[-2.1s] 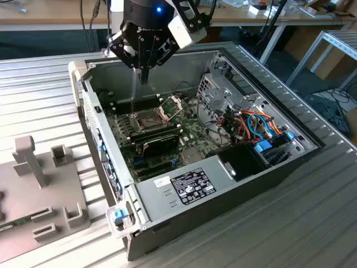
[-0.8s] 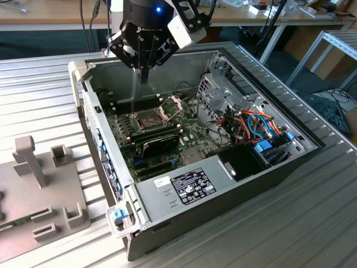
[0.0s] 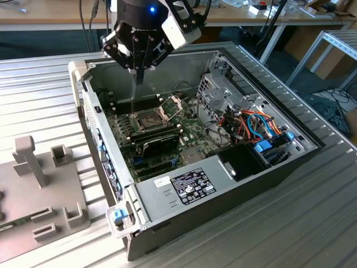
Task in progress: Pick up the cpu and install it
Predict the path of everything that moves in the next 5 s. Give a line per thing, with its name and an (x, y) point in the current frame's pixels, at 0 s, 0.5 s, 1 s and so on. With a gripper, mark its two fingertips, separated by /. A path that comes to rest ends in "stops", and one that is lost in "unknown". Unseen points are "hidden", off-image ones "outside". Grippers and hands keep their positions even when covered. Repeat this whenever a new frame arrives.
gripper: (138, 81)/(138, 81) (138, 81)/(138, 81) (138, 81)/(137, 81) (137, 82)/(136, 82) (136, 82)/(135, 82) (135, 82)/(135, 82) (134, 82)/(133, 82) (131, 83)/(131, 83) (129, 83)/(128, 83) (125, 84)/(125, 84) (123, 84)/(123, 84)

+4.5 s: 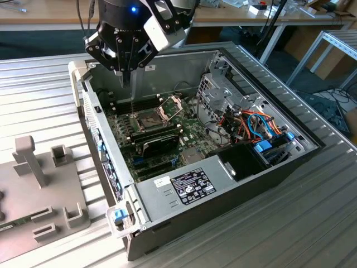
gripper: (125, 84)/(125, 84) (123, 84)/(123, 84) (123, 84)/(122, 84) (122, 84)/(121, 84) (121, 84)/(121, 84) (120, 84)/(120, 84) (120, 84)/(119, 85) (118, 85)/(118, 85) (116, 85)/(116, 85) (113, 86)/(112, 86) (109, 86)/(108, 87)

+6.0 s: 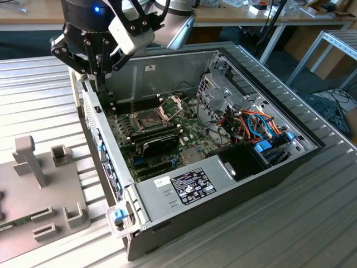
gripper: (101, 88)/(101, 88) (97, 89)/(97, 89) (92, 89)/(92, 89) (87, 90)/(87, 90) (81, 91)/(81, 91) (74, 93)/(73, 93) (67, 94)/(66, 94) (59, 95)/(59, 95) (52, 96)/(52, 96) (45, 98)/(45, 98) (37, 99)/(36, 99)

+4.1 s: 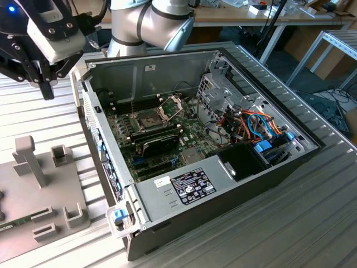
gripper: (51, 97)/(51, 97) (43, 98)/(43, 98) (34, 100)/(34, 100) (28, 101)/(27, 101) (21, 102)/(20, 102) (15, 103)/(15, 103) (14, 103)/(13, 103) (12, 103)/(12, 103) (10, 104)/(10, 104) (7, 104)/(6, 104) (4, 105)/(4, 105)

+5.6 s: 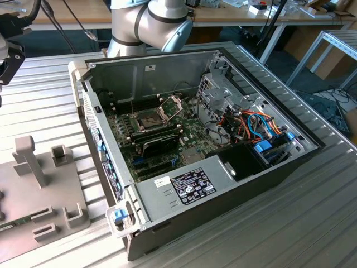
gripper: (1, 105)/(0, 106) outside outside outside outside outside outside outside outside outside outside

